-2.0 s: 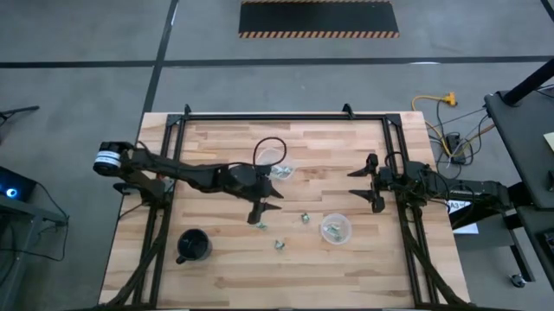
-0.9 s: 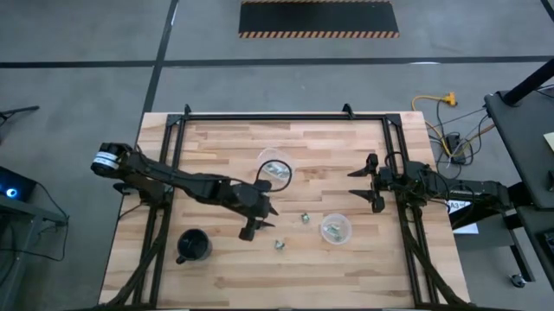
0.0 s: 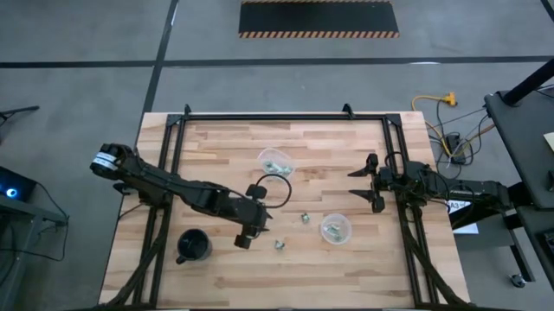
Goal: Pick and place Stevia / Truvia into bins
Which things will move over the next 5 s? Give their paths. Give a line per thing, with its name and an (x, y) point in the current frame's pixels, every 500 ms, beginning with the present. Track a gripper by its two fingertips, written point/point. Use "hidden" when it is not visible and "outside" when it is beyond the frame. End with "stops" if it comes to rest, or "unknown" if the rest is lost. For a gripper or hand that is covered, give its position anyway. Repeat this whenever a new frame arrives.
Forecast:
robot's left gripper: (272, 218)/(269, 227) (270, 220)/(269, 230) (270, 215)/(272, 224) (278, 207)/(281, 215) (278, 211)/(281, 216) (282, 216)/(285, 221) (290, 225)/(291, 231) (285, 218)/(288, 223) (273, 216)/(277, 220) (269, 220)/(273, 224) (261, 222)/(266, 226)

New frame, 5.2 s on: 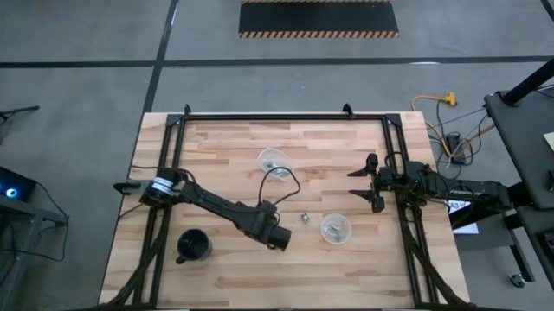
robot's left gripper: (257, 223)/(261, 227) (261, 224)/(265, 228) (261, 224)/(265, 228) (260, 222)/(265, 229) (260, 221)/(266, 228) (257, 225)/(262, 232) (258, 225)/(264, 233) (261, 223)/(266, 231) (261, 224)/(267, 231) (261, 224)/(266, 231) (270, 224)/(270, 224)

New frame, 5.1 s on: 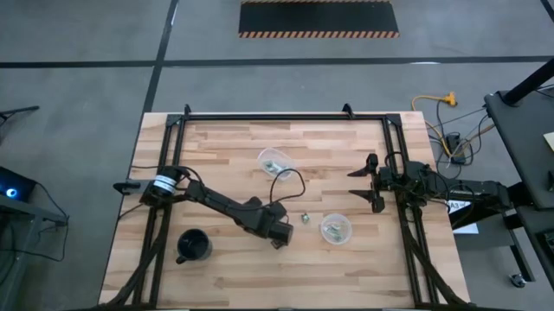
silver metal bolt: hidden hidden hidden (280, 176) (283, 169) stops
robot's left gripper: (273, 222)/(273, 222) (288, 212)/(288, 212) (297, 196)/(297, 196) (280, 176)/(280, 176) (282, 168)/(282, 168) (280, 164)/(280, 164) (280, 164)/(280, 164) (279, 162)/(281, 164) (282, 165)/(288, 170) (294, 184)/(296, 192) (294, 196)/(294, 206)

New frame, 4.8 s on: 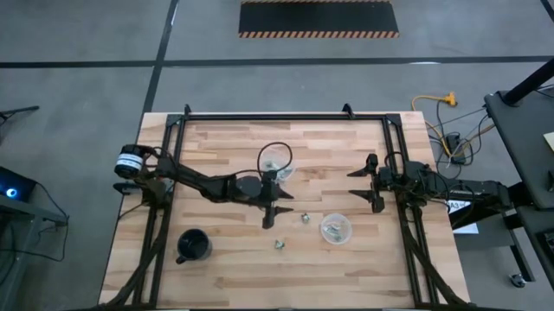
silver metal nut: (306, 218) (306, 218) (306, 218) (306, 218) (306, 218) (306, 218) (306, 218) (309, 219) (315, 220) (318, 218) (322, 220)
robot's left gripper: (294, 195)/(294, 205) (299, 208)/(298, 218) (307, 215)/(306, 225) (309, 213)/(308, 222) (308, 213)/(307, 222) (308, 212)/(308, 221) (308, 212)/(308, 221) (313, 218)/(313, 224) (316, 220)/(315, 220) (317, 218)/(317, 218) (322, 220)/(322, 220)

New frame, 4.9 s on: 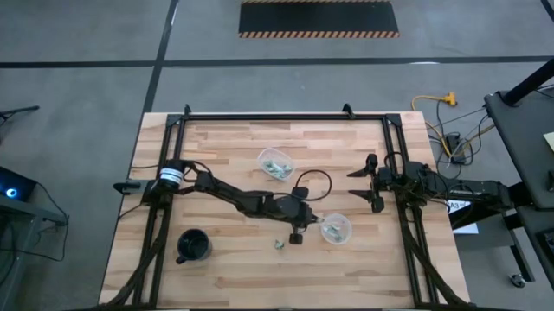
silver metal nut: (320, 219) (326, 223) (330, 226) stops
robot's left gripper: (320, 218)/(320, 218) (327, 222)/(327, 222) (333, 228)/(333, 228) (333, 222)/(333, 224) (332, 218)/(331, 229) (313, 223)/(311, 234) (292, 243)/(290, 254) (286, 239)/(284, 250) (284, 240)/(283, 251) (283, 242)/(282, 244) (289, 234)/(289, 234)

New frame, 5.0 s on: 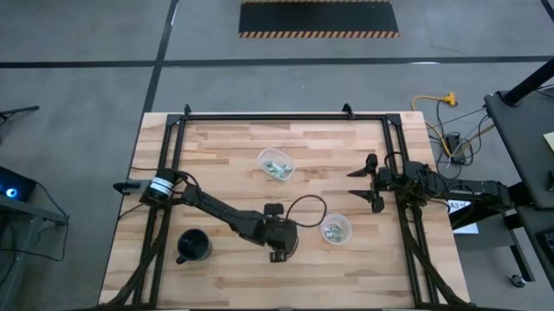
robot's left gripper: (289, 234)/(289, 234) (298, 204)/(298, 204) (281, 164)/(281, 164) (278, 161)/(280, 162) (278, 160)/(280, 162) (275, 158)/(283, 164) (275, 159)/(284, 165) (289, 178)/(291, 189) (246, 164)/(247, 175) (230, 160)/(231, 173) (217, 169)/(215, 183)

